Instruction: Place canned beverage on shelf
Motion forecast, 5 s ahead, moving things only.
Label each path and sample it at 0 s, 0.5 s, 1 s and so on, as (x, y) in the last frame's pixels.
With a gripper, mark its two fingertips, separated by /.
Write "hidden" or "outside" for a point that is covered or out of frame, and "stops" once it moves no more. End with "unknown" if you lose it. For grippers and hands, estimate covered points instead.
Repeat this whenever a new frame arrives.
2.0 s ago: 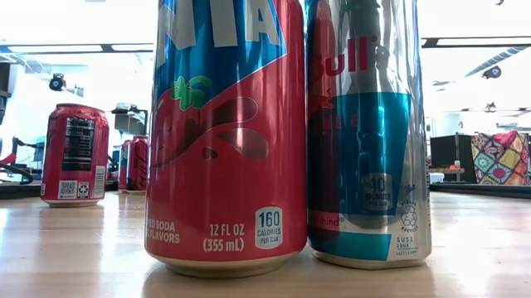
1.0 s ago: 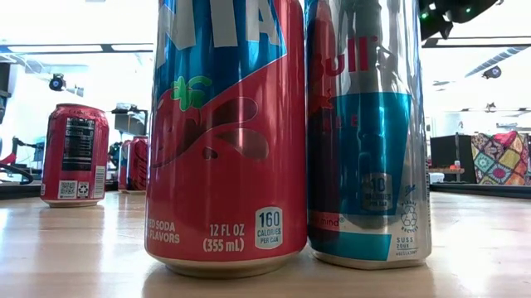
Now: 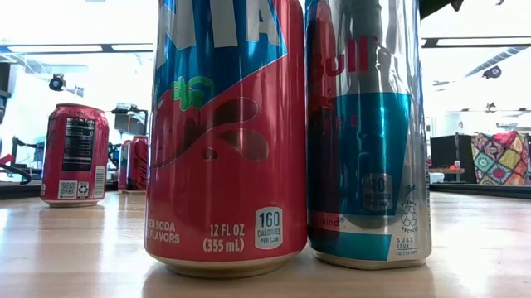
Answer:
robot's left gripper: (213, 48)/(221, 37) (173, 47)/(181, 34) (136, 51)/(142, 31) (166, 48)/(172, 29) (190, 48)/(197, 26) outside outside outside outside outside outside
robot's right gripper: (341, 33)/(356, 45) (346, 10)/(361, 25) outside/(333, 14) (343, 26)/(358, 48) outside/(474, 7) outside outside outside outside outside outside

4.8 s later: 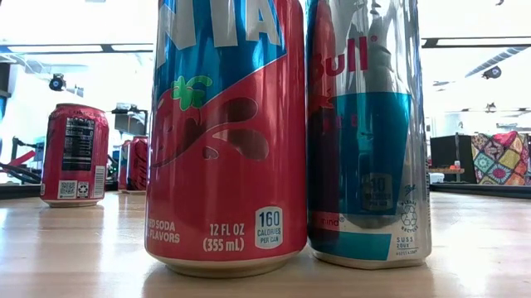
robot's left gripper: outside outside outside outside outside outside (200, 0)/outside outside outside (197, 1)/outside (195, 3)/outside
robot's right gripper: outside outside outside outside outside/(402, 9) (367, 11)/(375, 27) (354, 43)/(358, 52) (349, 58)/(353, 66) (349, 59)/(354, 68) (351, 62)/(355, 70) (352, 63)/(359, 71)

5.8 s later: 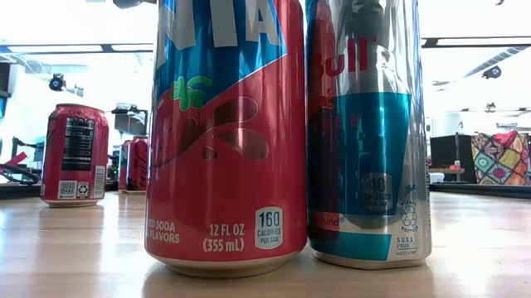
red and blue Fanta can: hidden hidden hidden hidden hidden hidden hidden hidden hidden (417, 162) (426, 146)
robot's left gripper: (185, 11)/outside (181, 23)/(186, 14) (178, 22)/(181, 18) (176, 23)/(178, 21) (176, 24)/(178, 21) (173, 25)/(176, 21) (164, 32)/(175, 20) (160, 43)/(174, 31) (155, 47)/(169, 37) (155, 48)/(169, 38) (162, 47)/(176, 37)
robot's right gripper: (349, 45)/(358, 55) (372, 43)/(386, 46) (384, 89)/(388, 90) (371, 81)/(371, 81) (364, 76)/(364, 76) (380, 85)/(385, 87) (383, 116)/(404, 119) (383, 136)/(405, 138) (387, 145)/(404, 147) (399, 137)/(416, 140) (415, 109)/(434, 116)

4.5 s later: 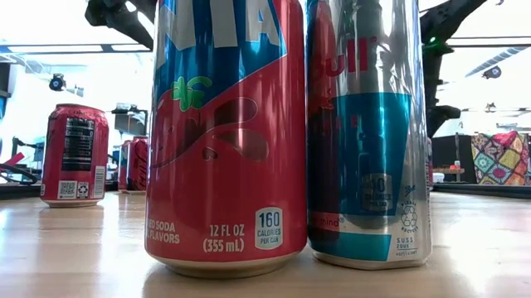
red and blue Fanta can: (417, 162) (426, 146) (434, 131) (426, 118) hidden hidden hidden hidden hidden hidden hidden
robot's left gripper: (155, 48)/(169, 38) (162, 47)/(176, 37) (178, 37)/(190, 25) (183, 38)/(193, 27) (202, 43)/(211, 31) (220, 35)/(231, 21) (244, 31)/(260, 9) (265, 32)/(283, 14) (266, 31)/(284, 12) (281, 15)/outside (290, 13)/outside
robot's right gripper: (399, 137)/(416, 140) (415, 109)/(434, 116) (422, 95)/(442, 104) (407, 85)/(428, 97) (381, 63)/(401, 81) (352, 40)/(369, 58) (334, 21)/(351, 42) (329, 14)/(345, 36) (326, 3)/(342, 26) outside/(329, 17) outside/(316, 10)

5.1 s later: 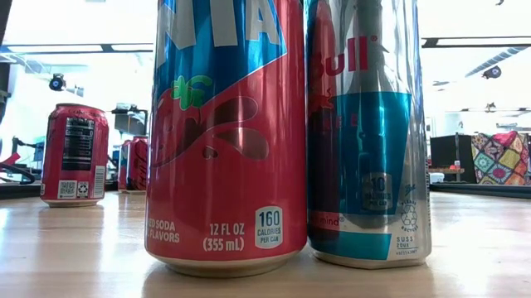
robot's left gripper: (293, 18)/(309, 6) (294, 25)/(308, 16) (302, 14)/outside (307, 33)/(318, 19) (305, 55)/(315, 44) (301, 56)/(308, 43) (302, 79)/(307, 68) (304, 90)/(309, 82) (301, 92)/(307, 82) (298, 89)/(303, 77) (281, 100)/(287, 87)
robot's right gripper: outside/(313, 13) outside/(308, 17) outside outside outside outside outside outside outside stops

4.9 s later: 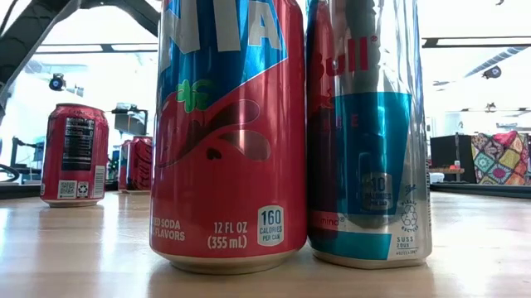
robot's left gripper: (285, 89)/(291, 75) (280, 111)/(287, 101) (285, 114)/(291, 105) (282, 112)/(289, 104) (270, 84)/(276, 74) (251, 35)/(257, 18) outside (208, 20)/(219, 1) (185, 32)/(193, 13) (138, 34)/(145, 22) (131, 83)/(149, 72)
robot's right gripper: outside outside outside outside outside outside outside/(318, 17) (300, 35)/(312, 54) (328, 80)/(331, 90) (362, 65)/(370, 71) (351, 10)/(365, 31)

